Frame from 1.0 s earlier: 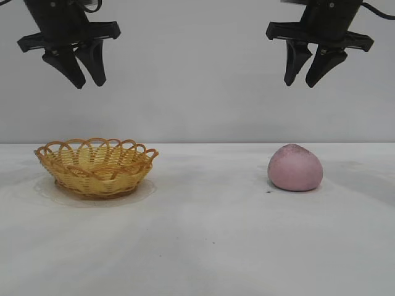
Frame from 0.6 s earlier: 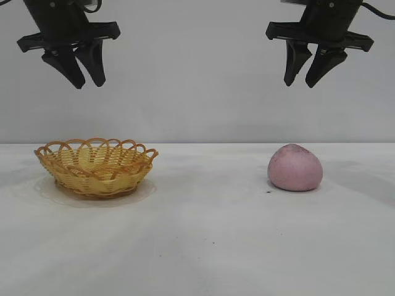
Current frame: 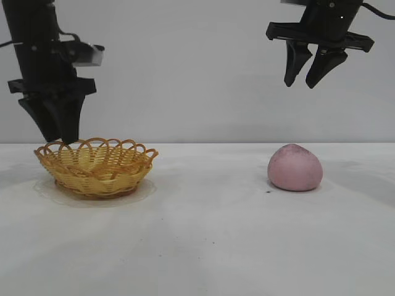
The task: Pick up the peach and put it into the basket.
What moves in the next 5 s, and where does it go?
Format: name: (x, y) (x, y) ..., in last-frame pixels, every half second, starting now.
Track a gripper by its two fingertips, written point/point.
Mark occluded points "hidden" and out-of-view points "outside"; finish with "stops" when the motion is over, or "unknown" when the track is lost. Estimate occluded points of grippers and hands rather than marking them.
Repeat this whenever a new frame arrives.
yellow wicker basket: (96, 168) (121, 164) (175, 157) (170, 173) stops
pink peach: (295, 168) (295, 168) (295, 168) (295, 168) (295, 168) (295, 168) (295, 168) (295, 168) (295, 168) (295, 168) (283, 148)
left gripper: (54, 141)/(70, 144) (71, 151)/(81, 152) (107, 150)/(117, 142) (98, 175)/(110, 166) (70, 158)/(114, 141) (3, 122)/(11, 114) outside outside outside outside outside
right gripper: (288, 86)/(310, 88) (289, 88)/(312, 89) (290, 91)/(313, 92) (290, 91)/(312, 93) (290, 93)/(313, 95) (289, 94)/(312, 96) (286, 94)/(308, 96) (279, 91)/(301, 96) (282, 96)/(305, 100) (285, 100)/(309, 105) (278, 111)/(300, 115)

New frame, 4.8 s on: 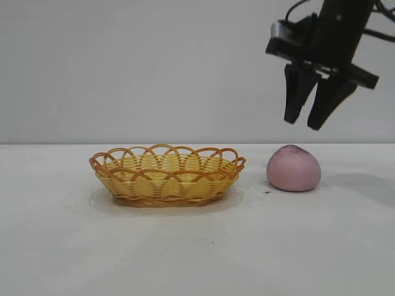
pink peach: (295, 168) (265, 118) (211, 108) (169, 142) (174, 165) stops
right gripper: (289, 123)/(314, 129) (261, 94)/(280, 93) (209, 95)/(225, 88) (166, 128)/(183, 122) (186, 119)/(209, 119) (308, 108)/(339, 107) outside outside outside outside outside

